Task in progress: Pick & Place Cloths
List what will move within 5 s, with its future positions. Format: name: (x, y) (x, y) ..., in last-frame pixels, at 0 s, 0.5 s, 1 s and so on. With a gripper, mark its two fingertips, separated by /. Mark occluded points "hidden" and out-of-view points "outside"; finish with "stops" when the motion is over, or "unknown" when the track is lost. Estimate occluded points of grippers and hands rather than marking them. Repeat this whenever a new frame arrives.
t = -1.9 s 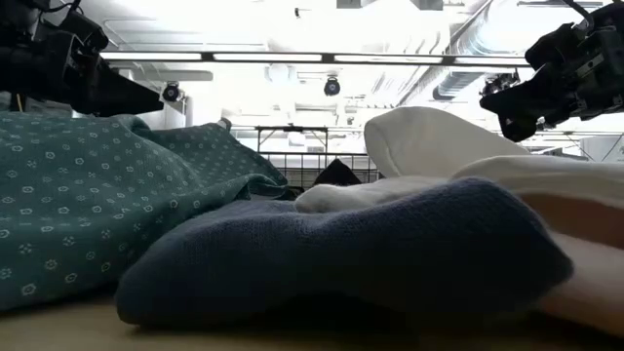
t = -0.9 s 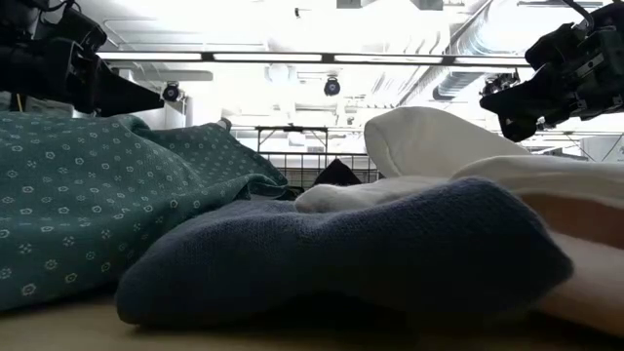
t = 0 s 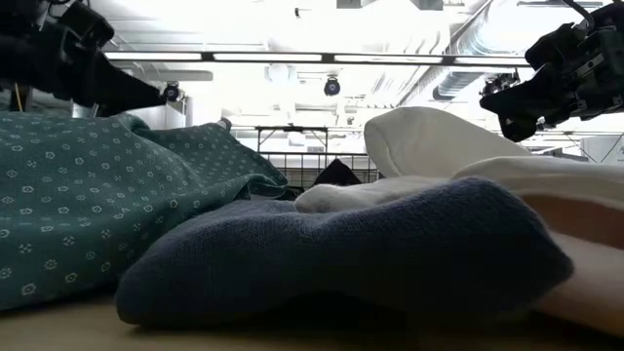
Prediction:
green patterned cloth: (105, 193) (105, 193) (105, 193) (105, 193) (105, 193) (105, 193) (108, 195) (112, 200) (112, 192) (111, 180) (150, 114)
robot's left gripper: (166, 99)/(159, 92) (156, 119)/(143, 101) (110, 118)/(85, 47) (88, 124)/(66, 49) (78, 126)/outside (110, 135)/outside (110, 178)/outside (112, 223)/(56, 233) (107, 242)/(84, 249) (112, 205)/(105, 204) (165, 20)/(160, 11)

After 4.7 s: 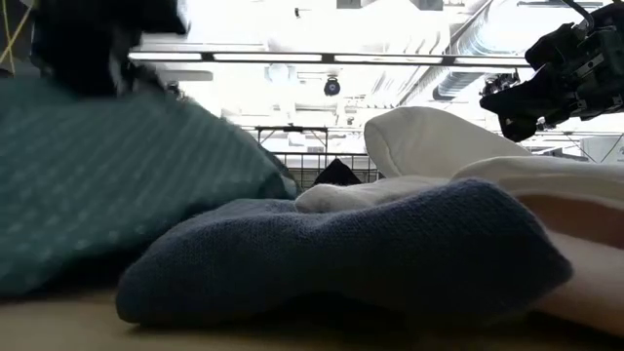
green patterned cloth: (111, 175) (175, 73) (238, 13) hidden hidden hidden (166, 14) (160, 37) (151, 75) (141, 113) (156, 140)
robot's left gripper: (137, 131)/(129, 126) outside outside outside outside outside outside outside (183, 53)/(186, 54) (170, 125)/(173, 128) (201, 162)/(204, 163)

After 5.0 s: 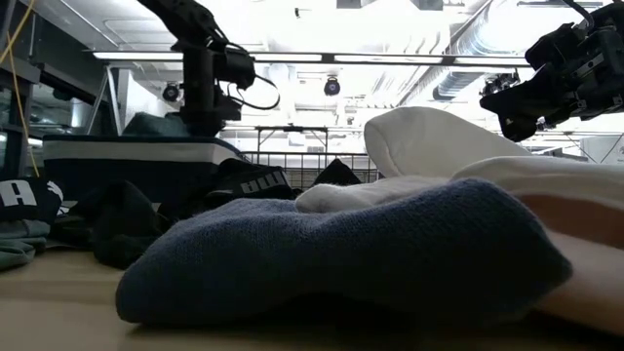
green patterned cloth: (156, 140) (154, 156) hidden hidden hidden hidden hidden hidden hidden hidden hidden
robot's left gripper: (201, 162)/(204, 163) (186, 168)/(189, 168) (172, 181)/(186, 182) (174, 143)/(194, 142) (177, 100)/(191, 87) (183, 82)/(190, 58) (193, 74)/(198, 49) (190, 76)/(196, 51) stops
robot's right gripper: (483, 105)/(483, 105) (483, 105)/(483, 105) (483, 105)/(483, 105) (483, 105)/(483, 105) (476, 102)/(476, 102) (473, 95)/(473, 96) (462, 91)/(462, 91) (431, 126)/(431, 126) (422, 125)/(422, 125) (449, 147)/(440, 149) (439, 201)/(433, 199)

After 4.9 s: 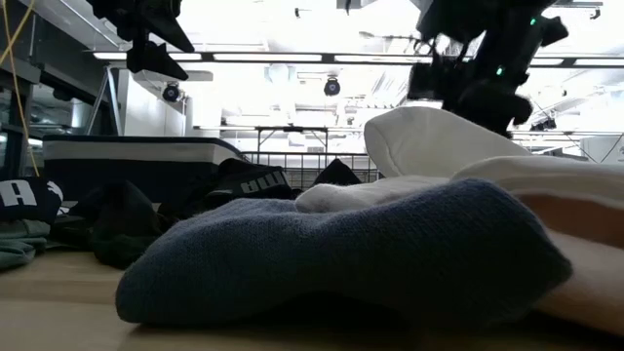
black cloth: (429, 195) (430, 197) (438, 188) (450, 147) (460, 94) (469, 117) (476, 162) (481, 185) (485, 187) (499, 162) (485, 96)
robot's right gripper: (442, 189)/(433, 188) (449, 248)/(442, 238) (451, 226)/(450, 226) (435, 93)/(435, 96) (443, 41)/(443, 45) (444, 30)/(442, 39) (447, 52)/(447, 53) (511, 145)/(499, 153) (541, 224)/(516, 219) (523, 172)/(522, 172) (461, 29)/(461, 30)

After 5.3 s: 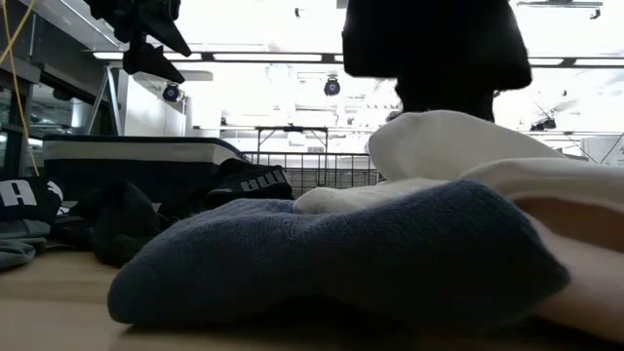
black cloth: (437, 57) hidden hidden (452, 12) (371, 61) (361, 73) (360, 75) (364, 67) (372, 71) (372, 90) (364, 85)
robot's left gripper: (184, 81)/(191, 56) (184, 81)/(191, 57) (184, 82)/(190, 57) (184, 82)/(190, 57) (185, 81)/(192, 56) (251, 34)/(247, 6) outside outside outside outside outside

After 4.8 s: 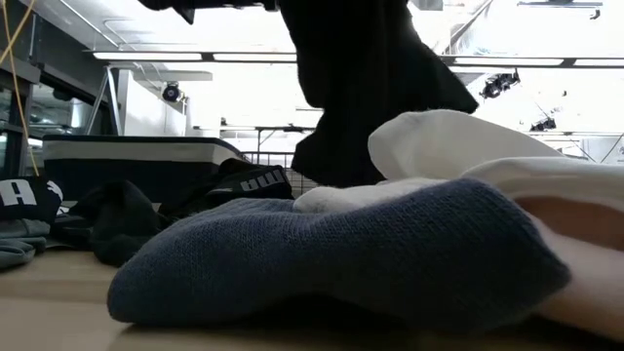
black cloth: (371, 94) (354, 73) (343, 54) (346, 48) (358, 50) (344, 61) (268, 67) (202, 59) (180, 88) (161, 120) (160, 146)
robot's left gripper: outside outside outside outside outside outside outside (219, 7)/(224, 10) (196, 74)/(201, 79) (181, 131)/(187, 134) (184, 161)/(191, 161)

